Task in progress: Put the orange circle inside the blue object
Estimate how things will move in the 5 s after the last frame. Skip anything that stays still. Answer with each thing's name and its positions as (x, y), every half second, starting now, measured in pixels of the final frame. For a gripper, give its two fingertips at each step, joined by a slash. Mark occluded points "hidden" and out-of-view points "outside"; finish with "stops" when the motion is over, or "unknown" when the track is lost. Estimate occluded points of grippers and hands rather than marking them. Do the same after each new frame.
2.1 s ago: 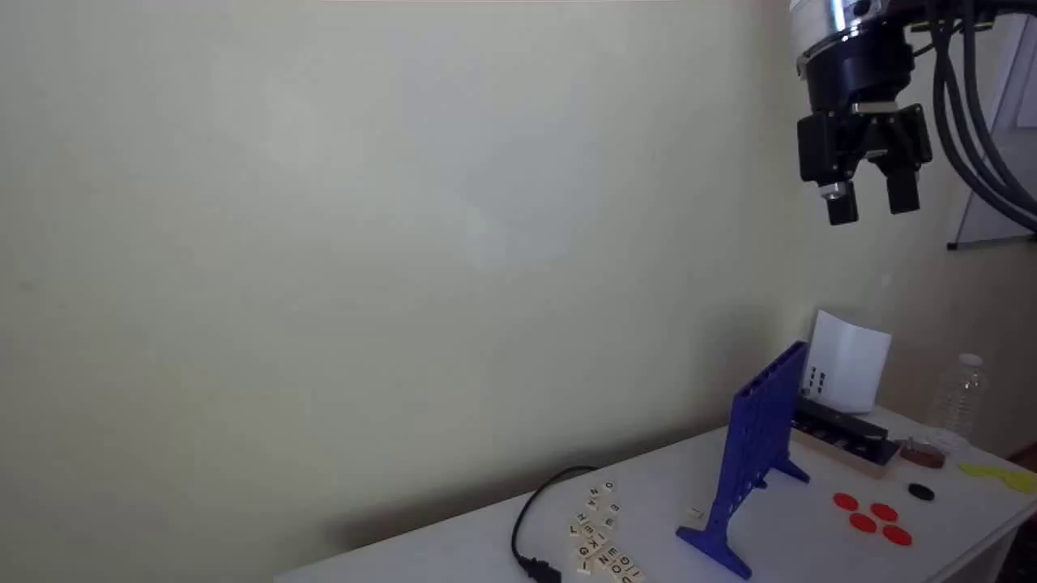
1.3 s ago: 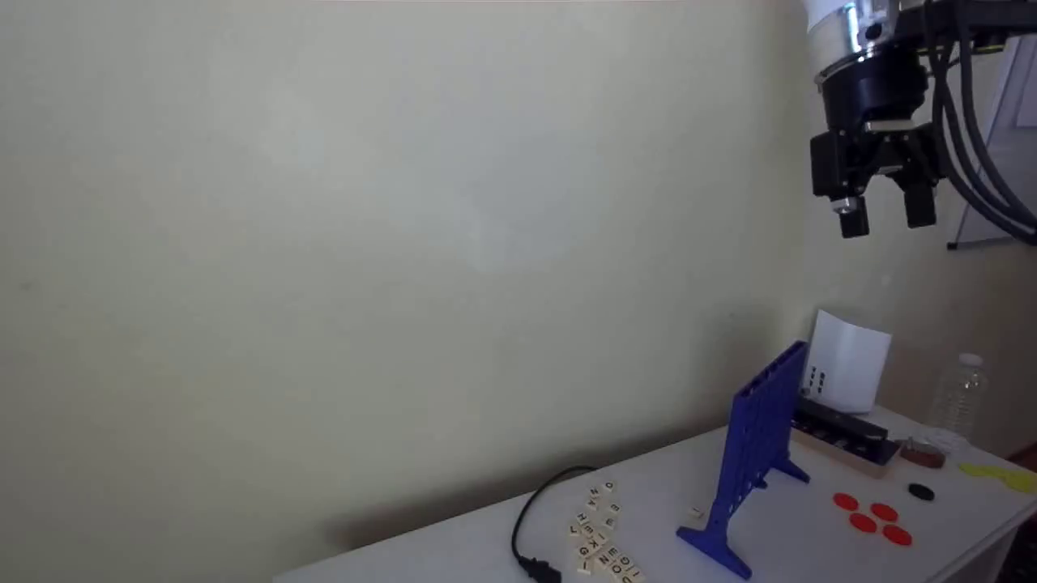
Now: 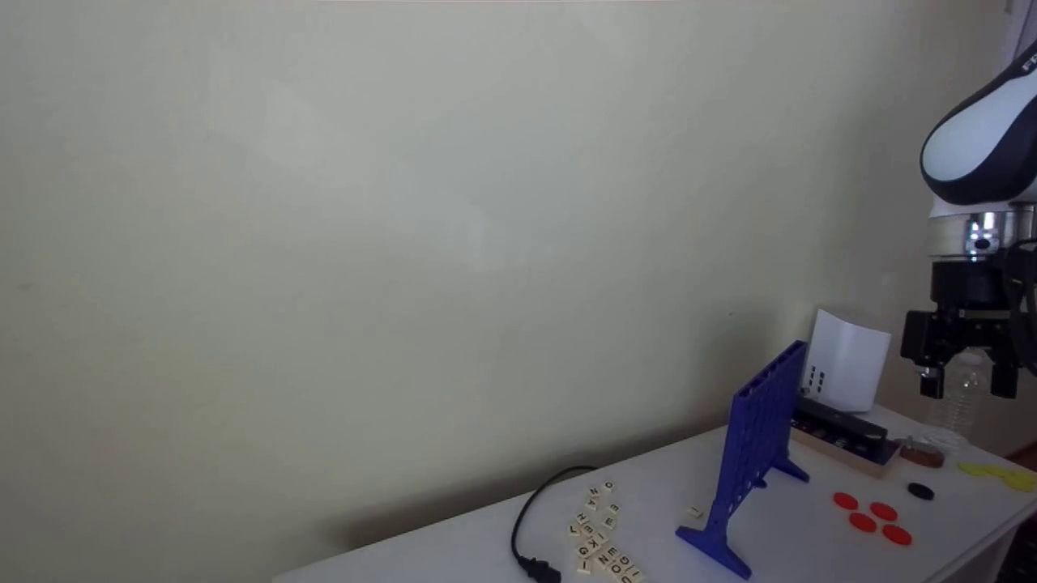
gripper: (1002, 395)/(935, 396) outside/(968, 426) (1034, 429)/(959, 426) (988, 441)/(918, 439) (967, 473)/(901, 473) (956, 496)/(892, 497) (937, 503)/(874, 501) (927, 508)/(865, 504) (920, 510)/(864, 506) stops

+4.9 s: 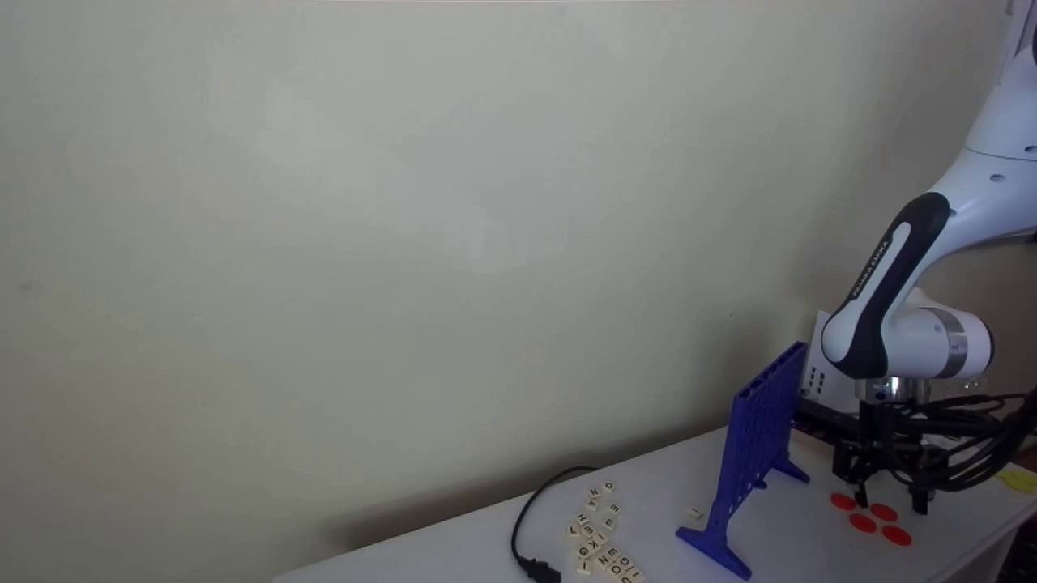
gripper: (919, 512)/(864, 508) (923, 513)/(864, 509) (915, 517)/(872, 514) (904, 520)/(885, 519) (916, 519)/(868, 516) (941, 514)/(877, 510) (948, 511)/(885, 506) (944, 502)/(882, 496) (937, 506)/(874, 497) (929, 503)/(865, 493) (919, 504)/(860, 495)

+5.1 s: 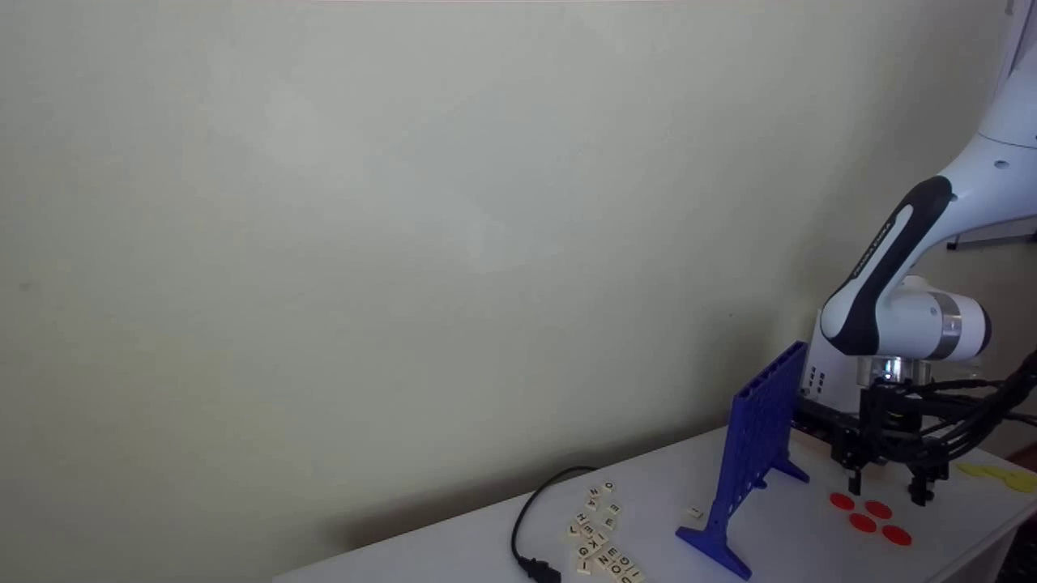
orange disc: (878, 508) (878, 508) (878, 508) (878, 508) (878, 508) (881, 509) (885, 511) (887, 509) (893, 493) (898, 470) (888, 436)
gripper: (919, 504)/(859, 495) (912, 508)/(856, 499) (906, 508)/(857, 501) (905, 508)/(857, 501) (905, 509)/(857, 503) (905, 511)/(860, 505) (898, 510)/(875, 507) (898, 510)/(876, 506) (904, 489)/(883, 487) (907, 466)/(887, 464) (893, 432)/(876, 430)

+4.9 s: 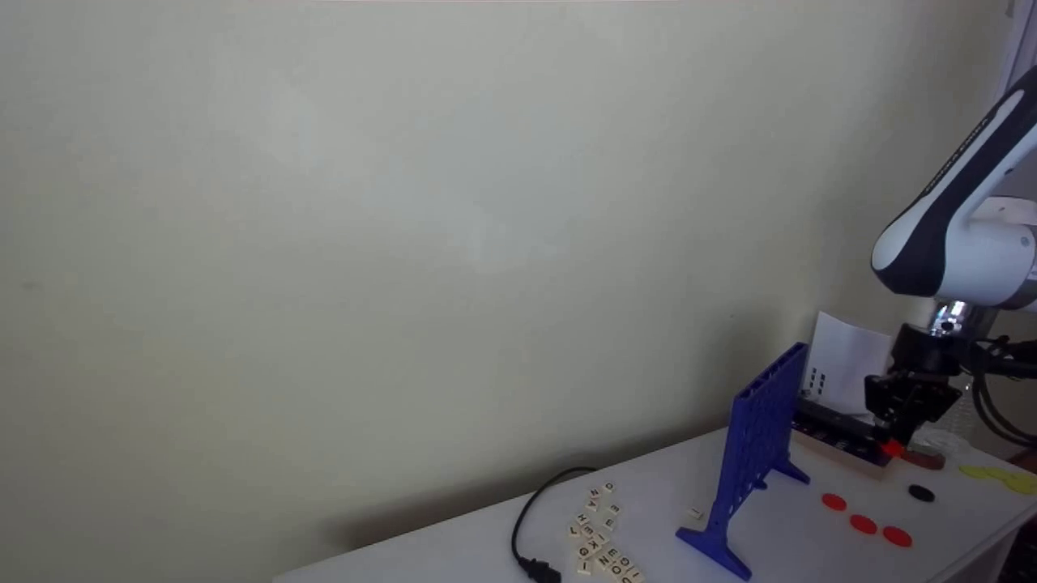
orange disc: (893, 447) (875, 408) (862, 377) (841, 351) (823, 340) (815, 336) (813, 335) (815, 334) (809, 332) (801, 336) (795, 338)
gripper: (898, 442)/(881, 441) (880, 402)/(865, 400) (869, 372)/(856, 372) (848, 345)/(837, 345) (829, 335)/(820, 336) (822, 330)/(814, 332) (820, 329)/(812, 331) (820, 328)/(813, 331) (814, 325)/(808, 328) (805, 332)/(799, 335) (797, 330)/(792, 333)

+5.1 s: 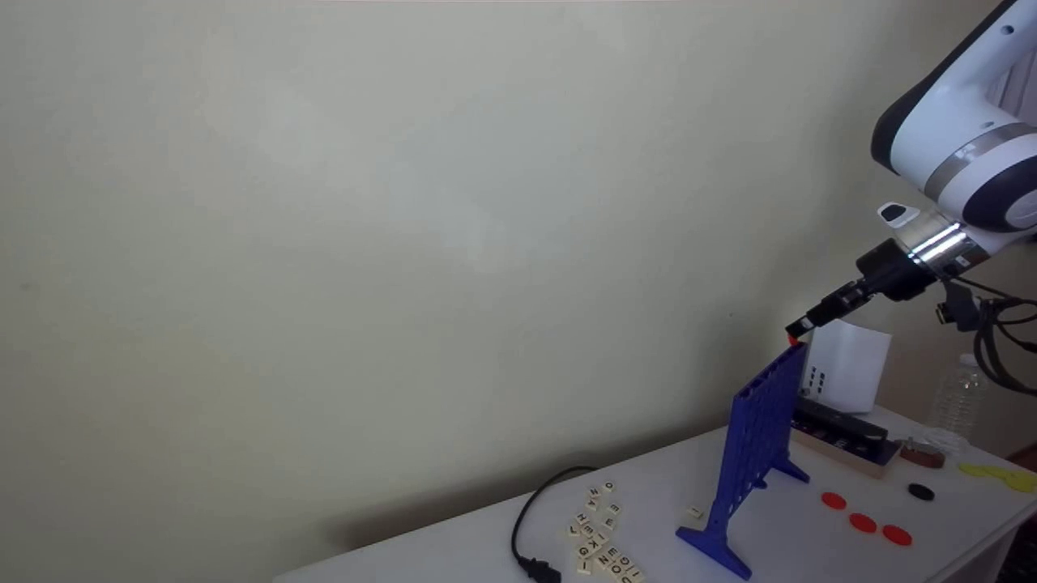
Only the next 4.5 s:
gripper: (797, 332)/(792, 335) (798, 333)/(792, 336) (804, 333)/(798, 336) (803, 333)/(798, 336) (802, 337)/(797, 340) (802, 339)/(797, 342) (803, 338)/(796, 342) (813, 332)/(799, 340) (821, 321)/(804, 328) (859, 316)/(835, 322)

